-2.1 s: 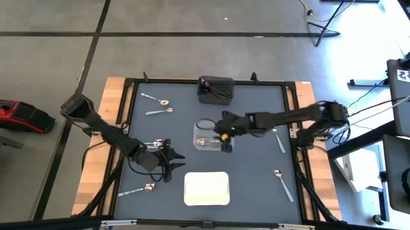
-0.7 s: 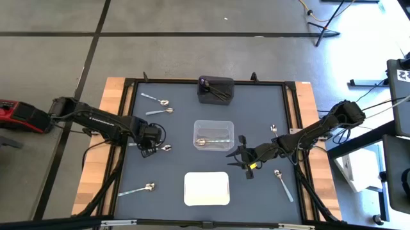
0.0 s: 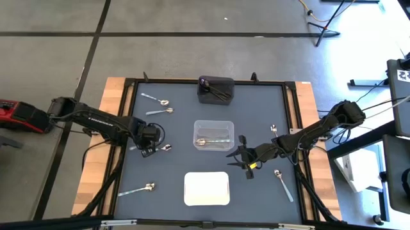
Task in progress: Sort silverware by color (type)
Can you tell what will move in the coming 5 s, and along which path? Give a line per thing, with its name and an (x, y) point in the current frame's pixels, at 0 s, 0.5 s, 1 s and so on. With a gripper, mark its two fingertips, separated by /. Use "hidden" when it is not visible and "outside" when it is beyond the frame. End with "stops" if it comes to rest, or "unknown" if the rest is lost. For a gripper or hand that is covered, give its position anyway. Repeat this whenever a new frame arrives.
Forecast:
spoon with patterned handle: (146, 143) (160, 138) (174, 134) (190, 138) (205, 136) (210, 136) (212, 139) stops
robot's left gripper: (146, 143)/(146, 144) (156, 136)/(156, 136) (177, 130)/(177, 131) (195, 138)/(195, 139) (213, 134)/(213, 135) (214, 136)/(214, 136) (211, 134)/(212, 139) (189, 133)/(190, 138) (167, 137)/(168, 141) (158, 144)/(159, 149) (155, 149)/(156, 153)

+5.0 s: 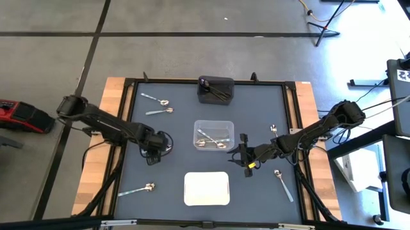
spoon with light blue handle: (157, 149) (157, 149) (172, 151) (192, 171) (205, 189) (205, 189) (206, 186) stops
spoon with light blue handle: (278, 139) (278, 139) (278, 139) (278, 139) (278, 139) (278, 139) (278, 139) (278, 139) (276, 139) (258, 145) (235, 152)
robot's left gripper: (155, 149)/(156, 153) (155, 150)/(156, 151) (172, 153)/(172, 155) (197, 172)/(197, 174) (206, 188)/(206, 190) (204, 187)/(204, 188) (202, 188)/(201, 193) (199, 193)/(198, 199) (199, 197)/(198, 203) (197, 198)/(197, 204) (195, 192)/(195, 199)
robot's right gripper: (228, 160)/(227, 154) (228, 160)/(227, 154) (238, 163)/(238, 157) (252, 166)/(251, 160) (257, 166)/(256, 160) (260, 154)/(261, 149) (270, 139)/(275, 135) (273, 139)/(280, 135) (276, 141)/(277, 140) (267, 139)/(267, 139) (236, 151)/(236, 150)

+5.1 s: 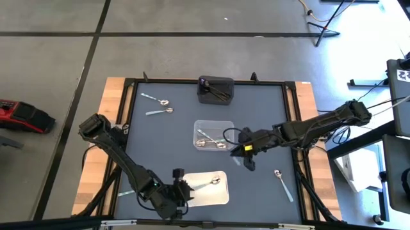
spoon with light blue handle: (231, 153) (213, 167) (207, 178) (205, 187) (203, 187) (203, 186) stops
spoon with light blue handle: (160, 112) (160, 112) (160, 112) (160, 112) (160, 112) (160, 112) (160, 112) (160, 112) (160, 111) (164, 114) (171, 119)
robot's left gripper: (194, 191)/(194, 198) (183, 183)/(184, 189) (183, 183)/(183, 189) (183, 183)/(184, 189) (178, 157)/(180, 162) (167, 121)/(170, 125) (162, 110)/(164, 114) (158, 110)/(161, 113) (157, 111)/(160, 113) (159, 115)/(159, 115) (170, 120)/(170, 121)
robot's right gripper: (232, 154)/(232, 154) (215, 177)/(215, 177) (211, 181)/(211, 180) (216, 186)/(213, 178) (235, 199)/(230, 191) (237, 187)/(232, 180) (231, 174)/(228, 167) (231, 171)/(228, 163) (231, 171)/(228, 163) (231, 171)/(228, 163) (236, 180)/(233, 172)

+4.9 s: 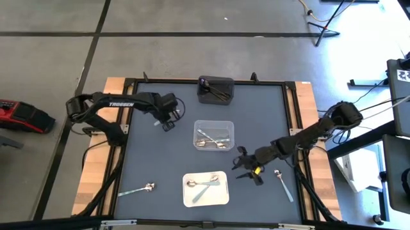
spoon with light blue handle: (168, 117) (186, 134) (204, 171) (207, 190) (207, 194) stops
spoon with light blue handle: (284, 185) (284, 185) (284, 185) (284, 185) (284, 185) (284, 185) (284, 185) (284, 185) (285, 185) (274, 187) (260, 190)
robot's left gripper: (167, 118)/(167, 119) (186, 132)/(186, 133) (205, 172)/(205, 173) (209, 195)/(209, 197) (204, 193)/(203, 196) (205, 192)/(204, 198) (205, 191)/(205, 198) (205, 191)/(205, 198) (205, 191)/(205, 198) (205, 191)/(205, 198) (200, 192)/(199, 199)
robot's right gripper: (235, 178)/(232, 170) (240, 185)/(237, 176) (240, 190)/(237, 182) (244, 195)/(240, 186) (247, 200)/(242, 192) (251, 197)/(248, 189) (275, 188)/(278, 181) (283, 189)/(287, 183) (283, 185)/(285, 182) (278, 186)/(278, 185) (260, 191)/(260, 190)

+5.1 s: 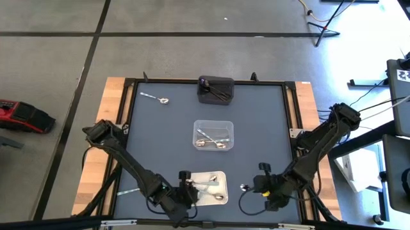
spoon with light blue handle: (258, 190) (235, 185) (220, 182) (215, 183) (204, 184) (205, 185) stops
spoon with patterned handle: (138, 190) (138, 190) (138, 190) (138, 190) (138, 190) (137, 189) (137, 189) (147, 183) (160, 176) (184, 155) (208, 133)
robot's left gripper: (198, 192)/(198, 199) (187, 186)/(187, 192) (179, 184)/(180, 191) (176, 186)/(177, 193) (151, 181)/(154, 186) (137, 186)/(139, 192) (134, 187)/(136, 192) (139, 189)/(140, 190) (152, 182)/(153, 182) (188, 154)/(188, 154) (213, 131)/(214, 131)
robot's right gripper: (255, 191)/(255, 190) (224, 184)/(224, 183) (212, 185)/(212, 184) (214, 188)/(213, 183) (234, 194)/(231, 186) (245, 200)/(241, 193) (246, 198)/(242, 191) (244, 196)/(240, 188) (244, 194)/(241, 187) (241, 188)/(238, 181) (243, 180)/(240, 173)

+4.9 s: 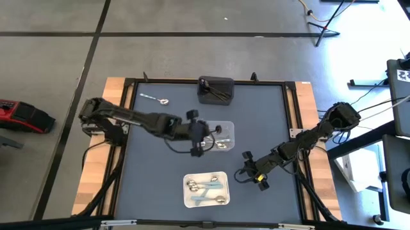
spoon with patterned handle: (155, 98) (155, 98) (155, 98) (155, 98) hidden hidden (155, 99) (156, 101) (177, 95) (202, 115) (213, 128)
robot's left gripper: (208, 133)/(208, 133) (214, 131)/(214, 133) (211, 132)/(211, 136) (194, 117)/(194, 121) (166, 101)/(169, 104) (156, 98)/(158, 102) (154, 98)/(155, 102) (156, 101)/(156, 102) (178, 97)/(178, 98) (207, 114)/(207, 115) (217, 127)/(217, 129)
robot's right gripper: (243, 182)/(240, 176) (245, 176)/(243, 169) (245, 174)/(243, 167) (244, 173)/(242, 167) (243, 172)/(241, 165) (243, 172)/(241, 165) stops

